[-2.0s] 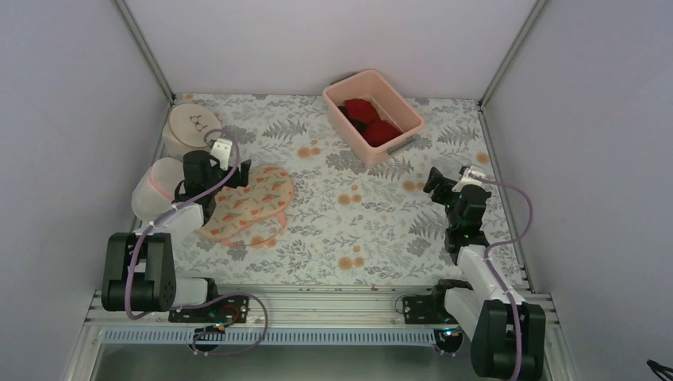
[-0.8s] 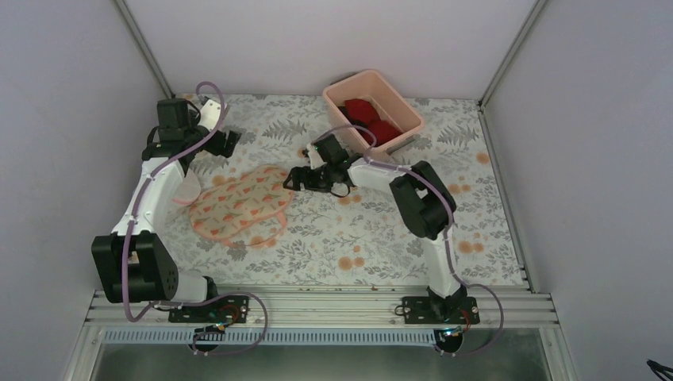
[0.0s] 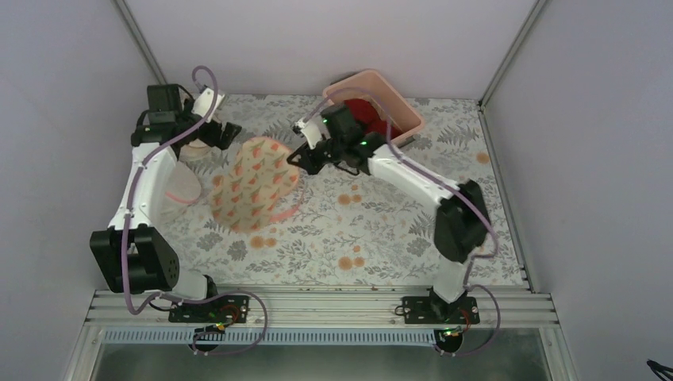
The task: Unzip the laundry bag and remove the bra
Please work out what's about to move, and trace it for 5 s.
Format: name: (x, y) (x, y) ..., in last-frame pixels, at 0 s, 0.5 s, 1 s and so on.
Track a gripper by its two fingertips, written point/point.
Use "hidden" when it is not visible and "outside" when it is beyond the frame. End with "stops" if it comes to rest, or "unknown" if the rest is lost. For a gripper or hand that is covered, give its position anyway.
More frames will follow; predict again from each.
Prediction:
peach floral laundry bag: (253, 185) (280, 187) (296, 187) (299, 185) (294, 174) (255, 115) (261, 106) (263, 114) (263, 152) (270, 181) (277, 176)
robot's left gripper: (213, 110)/(241, 129) (217, 86)/(242, 112) (280, 109)/(289, 144) (295, 136)/(304, 163) (274, 122)/(275, 124) (216, 92)/(218, 91) (223, 89)/(223, 88) (221, 96)/(225, 89) (187, 66)/(219, 75) (274, 162)/(273, 204) (277, 170)/(277, 184)
robot's right gripper: (288, 161)/(288, 161) (317, 155)/(317, 154) (324, 150)/(324, 149) (322, 150)/(322, 149) (316, 142)/(334, 112) (276, 186)/(290, 151) (282, 157)/(305, 130) (297, 144)/(300, 141) (304, 174)/(305, 172) (303, 196)/(303, 194) (308, 195)/(308, 193)

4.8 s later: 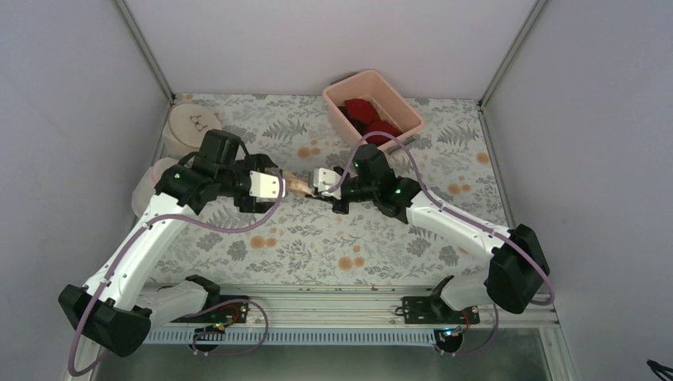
peach floral laundry bag: (276, 183) (280, 161) (239, 107) (239, 103) (241, 103) (241, 104) (242, 109) (258, 131) (301, 186) (300, 194) (295, 196)
robot's left gripper: (276, 168)/(275, 201) (267, 153)/(268, 155) (249, 112)/(250, 113) (249, 106)/(250, 107) (251, 107)/(252, 109) (251, 108)/(252, 110) (251, 110)/(253, 112) (257, 130)/(258, 132) (269, 163)/(279, 195) (286, 169)/(297, 203) (291, 181)/(295, 192)
robot's right gripper: (306, 195)/(306, 193) (309, 184)/(317, 156) (311, 163)/(322, 142) (300, 150)/(309, 137) (294, 141)/(302, 129) (292, 140)/(296, 134) (299, 136)/(299, 135) (327, 142)/(327, 142) (321, 174)/(321, 173) (306, 190)/(306, 190) (301, 191)/(301, 191)

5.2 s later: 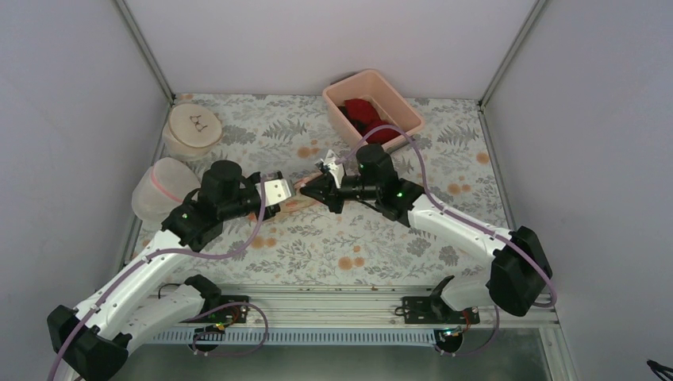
peach floral laundry bag: (292, 197) (297, 193) (295, 187) (291, 184) (291, 185) (294, 186) (307, 191) (305, 199) (299, 208) stops
robot's left gripper: (293, 187)/(293, 189) (287, 187)/(288, 189) (272, 183)/(272, 184) (274, 187)/(275, 225) (282, 196)/(284, 208) (281, 199)/(281, 201) (281, 200)/(281, 202) (264, 194)/(268, 217) (281, 203)/(283, 232) (283, 210)/(283, 212) (280, 210)/(280, 211)
robot's right gripper: (301, 191)/(301, 191) (329, 181)/(329, 181) (331, 187)/(331, 187) (304, 202)/(304, 202) (292, 209)/(292, 208) (300, 202)/(301, 202) (328, 195)/(328, 195) (316, 207)/(316, 207) (296, 213)/(296, 212) (294, 213)/(294, 213) (310, 207)/(311, 207)

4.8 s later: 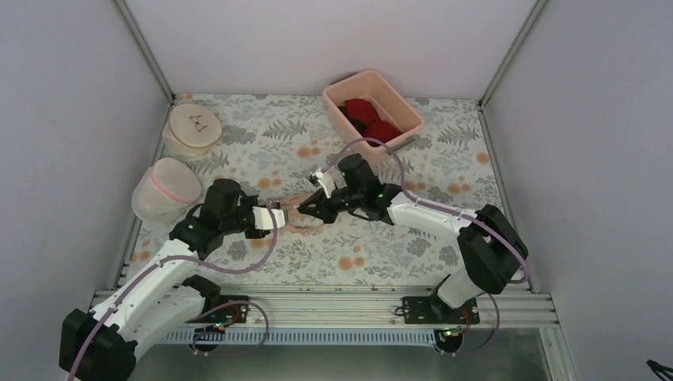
peach floral laundry bag: (298, 209) (301, 204) (297, 205) (288, 208) (284, 208) (284, 207) (284, 202) (286, 194) stops
robot's left gripper: (281, 210)/(281, 212) (278, 210)/(278, 211) (269, 201)/(271, 220) (286, 203)/(288, 230) (290, 205)/(292, 221) (291, 214)/(291, 215) (287, 210)/(287, 211) (274, 199)/(277, 230) (292, 208)/(293, 228) (291, 213)/(291, 214) (288, 211)/(288, 212)
robot's right gripper: (300, 209)/(300, 208) (332, 201)/(332, 201) (333, 204)/(333, 203) (302, 213)/(302, 212) (299, 218)/(299, 217) (301, 216)/(302, 216) (331, 206)/(331, 206) (325, 211)/(325, 211) (304, 217)/(304, 216) (303, 217)/(303, 216) (331, 213)/(332, 213)

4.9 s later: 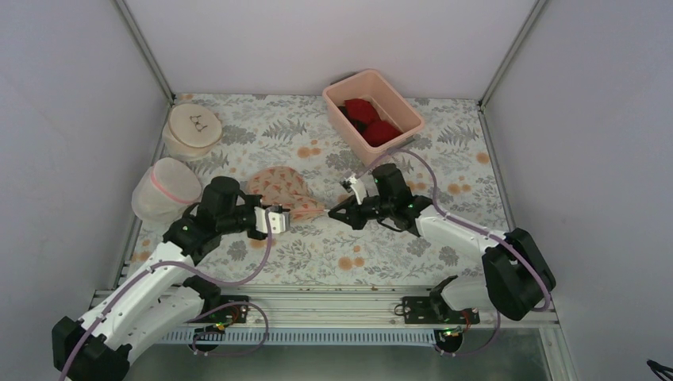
peach floral laundry bag: (282, 195) (276, 209) (271, 219) (282, 225) (291, 231) stops
robot's left gripper: (288, 210)/(288, 212) (288, 205)/(288, 207) (290, 206)/(290, 207) (295, 232)/(295, 233) (296, 203)/(301, 241) (217, 196)/(236, 185) (239, 229)/(252, 213) (247, 221)/(247, 221) stops
robot's right gripper: (330, 214)/(330, 213) (329, 212)/(329, 212) (325, 212)/(327, 210) (334, 192)/(347, 184) (321, 195)/(344, 180) (270, 211)/(297, 192) (256, 229)/(279, 205) (259, 224)/(281, 200) (269, 214)/(291, 191) (286, 202)/(311, 182) (329, 199)/(357, 183)

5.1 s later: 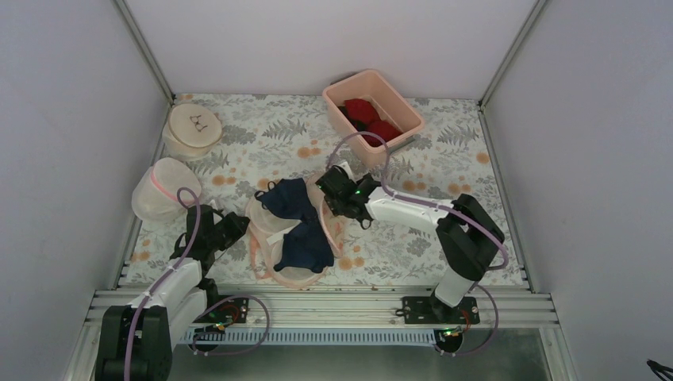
peach floral laundry bag: (297, 231) (305, 226) (310, 225) (313, 224) (311, 219) stops
navy blue bra: (297, 225) (297, 225) (297, 225) (296, 224) (295, 216) (291, 203) (291, 200) stops
robot's left gripper: (247, 220)/(247, 219) (247, 220)/(247, 219) (246, 220)/(246, 220) (245, 220)/(246, 220) (245, 221)/(245, 220) (233, 196)/(253, 184) (256, 160)/(260, 193) (272, 183)/(262, 203) (277, 190)/(267, 208) (274, 199)/(259, 219) (271, 195)/(268, 200)
robot's right gripper: (339, 197)/(367, 183) (372, 189)/(404, 185) (318, 217)/(342, 192) (303, 278)/(307, 243) (313, 253)/(316, 239) (318, 233)/(318, 233) (323, 226)/(323, 226) (325, 225)/(325, 224) (325, 225)/(325, 225) (324, 229)/(325, 229) (324, 223)/(325, 223)

